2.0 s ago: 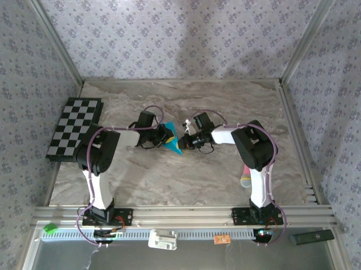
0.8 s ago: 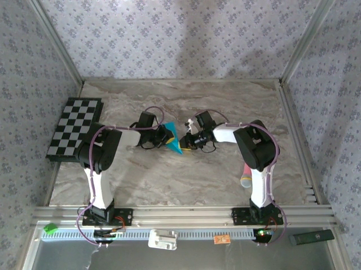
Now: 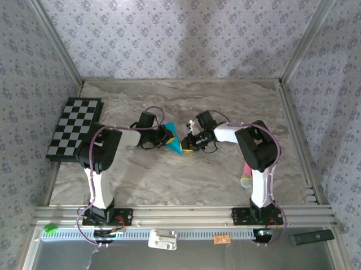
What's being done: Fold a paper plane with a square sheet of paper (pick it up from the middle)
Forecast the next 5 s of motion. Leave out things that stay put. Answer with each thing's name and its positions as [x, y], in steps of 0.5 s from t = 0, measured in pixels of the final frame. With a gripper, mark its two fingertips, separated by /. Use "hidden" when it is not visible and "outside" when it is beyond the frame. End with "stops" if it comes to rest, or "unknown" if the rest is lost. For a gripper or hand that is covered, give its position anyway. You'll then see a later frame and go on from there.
robot's right gripper: [181, 149]/[183, 149] [181, 146]/[183, 146] [177, 148]/[178, 148] [177, 150]/[178, 150] [178, 150]/[180, 151] [180, 150]/[181, 151] [180, 150]/[181, 151] [180, 151]/[181, 151] [180, 151]/[181, 151] [183, 154]/[184, 154] [189, 158]/[190, 158]

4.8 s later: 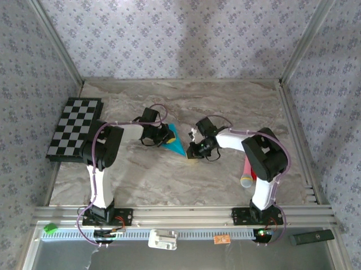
robot's left gripper: [174, 139]/[175, 139] [174, 139]/[174, 138] [174, 139]/[174, 138] [174, 138]/[175, 137] [176, 138]/[177, 138] [175, 140]/[176, 140] [166, 134]/[167, 133] [156, 128]/[157, 128] [150, 119]/[151, 118] [172, 135]/[172, 135] [172, 136]/[172, 136]
robot's right gripper: [188, 158]/[189, 158] [183, 147]/[184, 147] stops

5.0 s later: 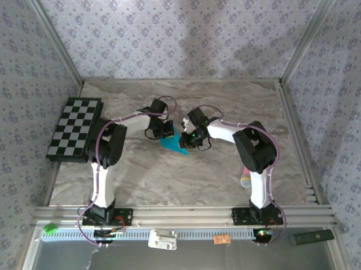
folded teal paper: [172, 139] [173, 139] [175, 139] [173, 139] [172, 139] [171, 139] [170, 139] [168, 133] [167, 126] [166, 120] [167, 116]
robot's left gripper: [172, 136]/[172, 136] [173, 136]/[173, 136] [174, 137]/[174, 137] [172, 135]/[174, 135] [157, 130]/[164, 124] [156, 138]/[162, 131] [156, 137]/[161, 130] [157, 131]/[163, 122] [165, 125]/[170, 118] [168, 122]/[171, 118] [169, 119]/[171, 116]
robot's right gripper: [181, 147]/[181, 147] [178, 145]/[178, 145] [184, 150]/[185, 150] [190, 153]/[193, 154] [179, 131]/[185, 132] [175, 134]/[179, 134] [175, 134]/[176, 134] [174, 127]/[174, 127] [172, 117]/[172, 117] [172, 112]/[172, 112] [173, 110]/[173, 111]

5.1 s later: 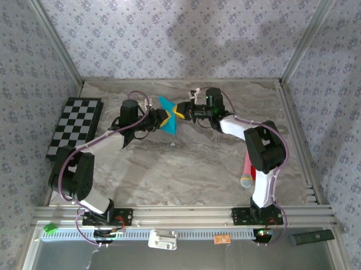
folded teal paper: [168, 115] [169, 114] [168, 114] [151, 119] [133, 128] [135, 129] [143, 132] [149, 134] [152, 134] [154, 134] [161, 134]
robot's left gripper: [169, 118]/[170, 115] [169, 116]/[170, 114] [168, 117]/[168, 117] [154, 122]/[154, 122] [140, 129]/[140, 129] [141, 133]/[141, 133] [146, 136]/[147, 136] [152, 136]/[157, 138] [166, 135]/[175, 134] [148, 140]/[154, 137] [151, 140]/[156, 138]
robot's right gripper: [173, 110]/[173, 111] [173, 111]/[174, 112] [175, 109]/[177, 112] [196, 108]/[204, 115] [210, 112]/[222, 117] [215, 114]/[227, 119] [214, 115]/[226, 120] [213, 117]/[225, 122] [216, 116]/[228, 122] [214, 116]/[226, 123] [213, 117]/[225, 124]

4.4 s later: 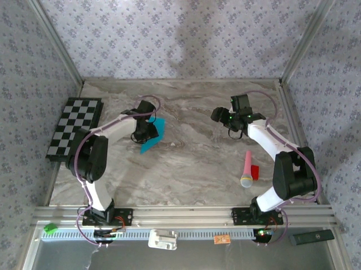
folded teal paper: [153, 133] [160, 134] [167, 135] [174, 136] [173, 136] stops
robot's left gripper: [147, 140]/[155, 137] [149, 140]/[154, 138] [165, 143]/[172, 142] [165, 143]/[168, 142] [163, 144]/[163, 143] stops
robot's right gripper: [215, 116]/[226, 123] [213, 117]/[225, 123] [207, 121]/[219, 127] [199, 127]/[210, 132] [189, 132]/[198, 137] [180, 138]/[188, 143] [177, 140]/[182, 143] stops

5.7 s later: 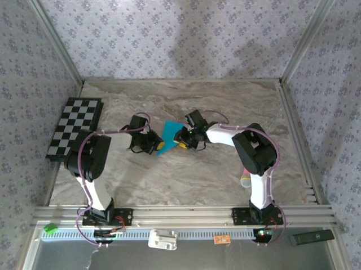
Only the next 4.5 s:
folded teal paper: [171, 136] [171, 136] [170, 136] [176, 134] [182, 133] [186, 132] stops
robot's left gripper: [162, 145]/[163, 144] [162, 145]/[163, 144] [163, 145]/[163, 144] [161, 144]/[163, 141] [157, 137]/[170, 132] [166, 139]/[180, 143] [178, 142]/[185, 148] [181, 143]/[185, 146] stops
robot's right gripper: [175, 141]/[180, 144] [174, 140]/[178, 143] [175, 137]/[177, 139] [179, 139]/[180, 139] [188, 133]/[188, 134] [191, 134]/[191, 134] [192, 134]/[192, 134] [192, 134]/[193, 134] [192, 134]/[193, 135] [192, 134]/[195, 138]

